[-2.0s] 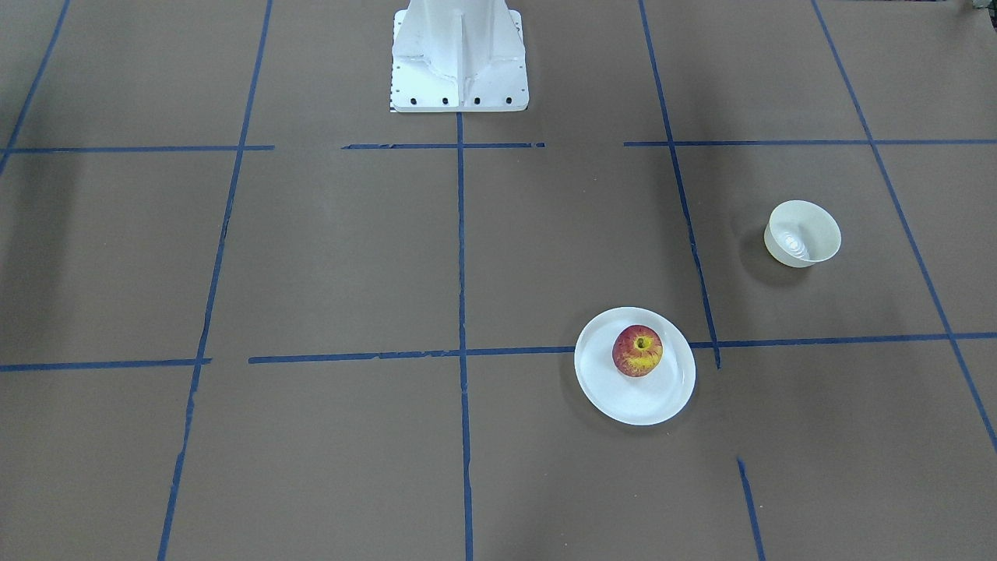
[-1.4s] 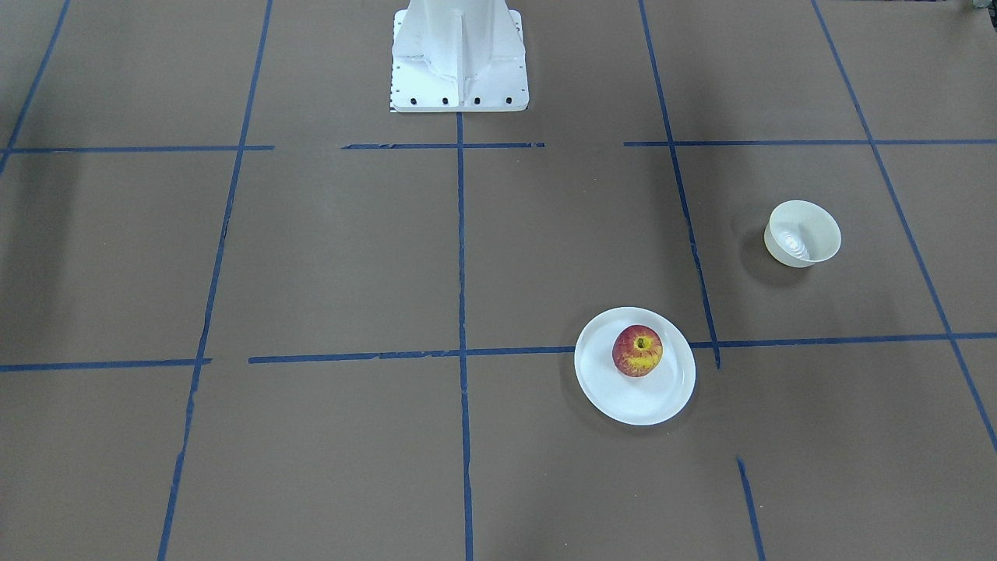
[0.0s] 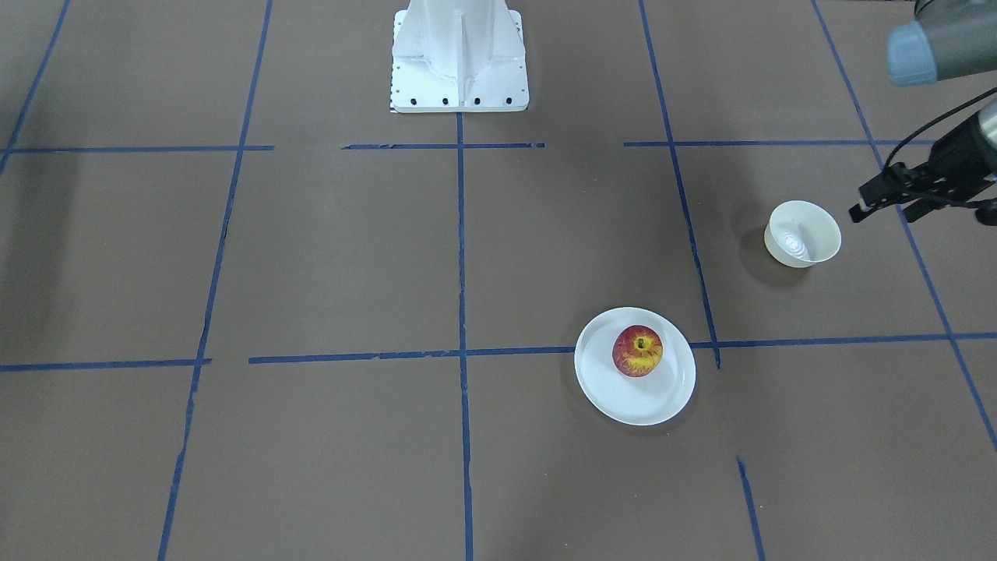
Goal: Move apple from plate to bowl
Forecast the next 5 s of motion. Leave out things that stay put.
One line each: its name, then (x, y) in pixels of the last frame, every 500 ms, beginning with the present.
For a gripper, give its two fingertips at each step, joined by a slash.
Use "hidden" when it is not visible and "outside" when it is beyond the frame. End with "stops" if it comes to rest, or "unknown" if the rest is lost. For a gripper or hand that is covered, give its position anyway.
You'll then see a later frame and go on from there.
red-yellow apple: (637, 351) (637, 351) (637, 351) (637, 351) (637, 351) (637, 351) (653, 338) (712, 290) (770, 249) (826, 216) (834, 213)
robot's left gripper: (862, 231)/(811, 232) (736, 286)/(685, 296) (684, 317)/(634, 334) (665, 333)/(617, 352) (663, 339)/(616, 358) (660, 339)/(614, 358) (653, 343)/(617, 357) (701, 313)/(662, 325) (793, 233)/(753, 240) (854, 203)/(814, 209) (857, 215)/(818, 222)

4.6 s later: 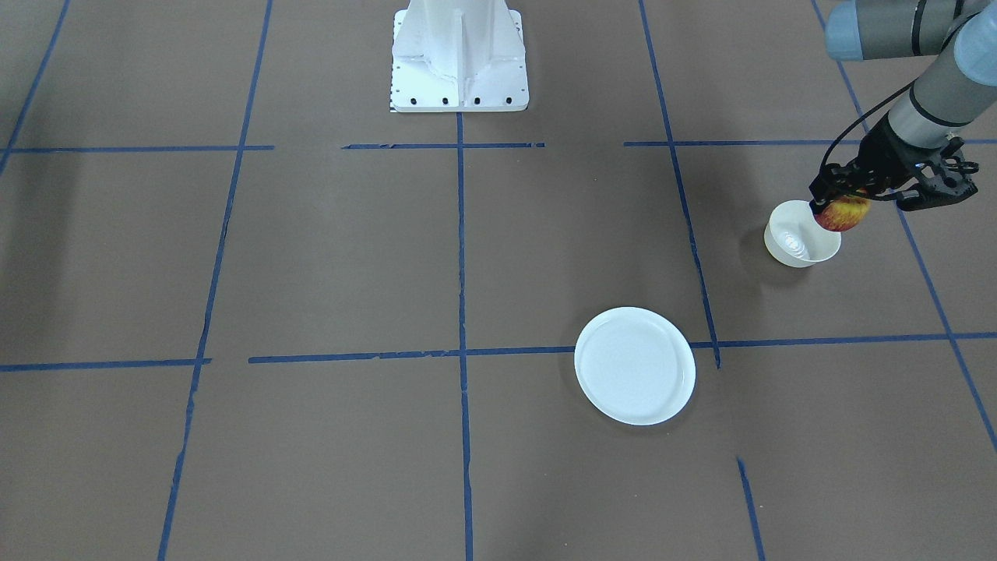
red-yellow apple: (841, 207) (832, 215) (823, 223) (815, 226) (809, 227) (802, 229) stops
robot's left gripper: (856, 205)/(816, 211) (857, 218)/(818, 224) (840, 221)/(803, 228) (822, 222)/(786, 228) (816, 225)/(781, 231) (815, 227)/(779, 233) (814, 226)/(778, 232) (815, 226)/(778, 232) (822, 222)/(777, 229) (844, 182)/(791, 187) (965, 160)/(904, 163)

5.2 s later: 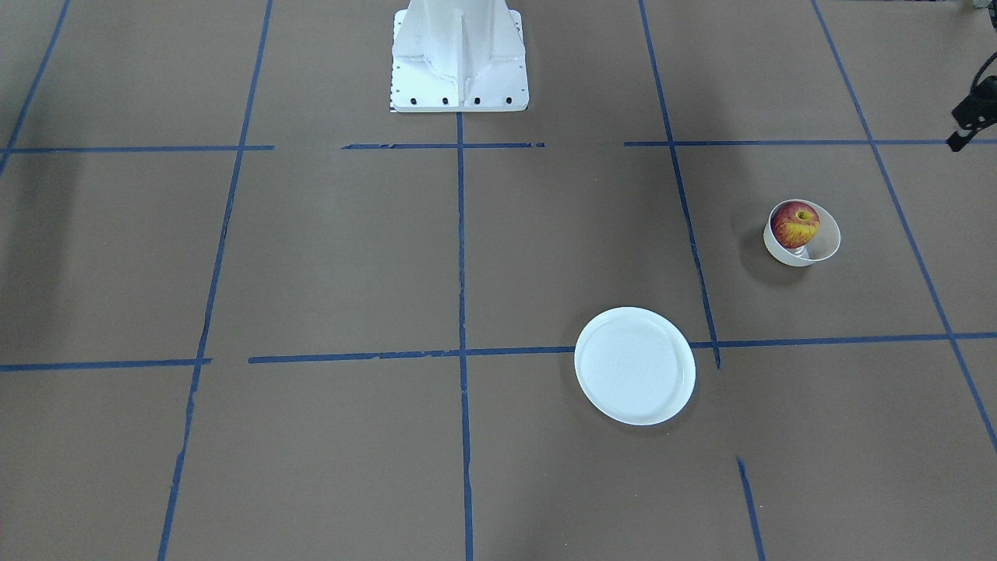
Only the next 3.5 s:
robot's left gripper: outside/(958, 148) outside outside outside outside outside stops

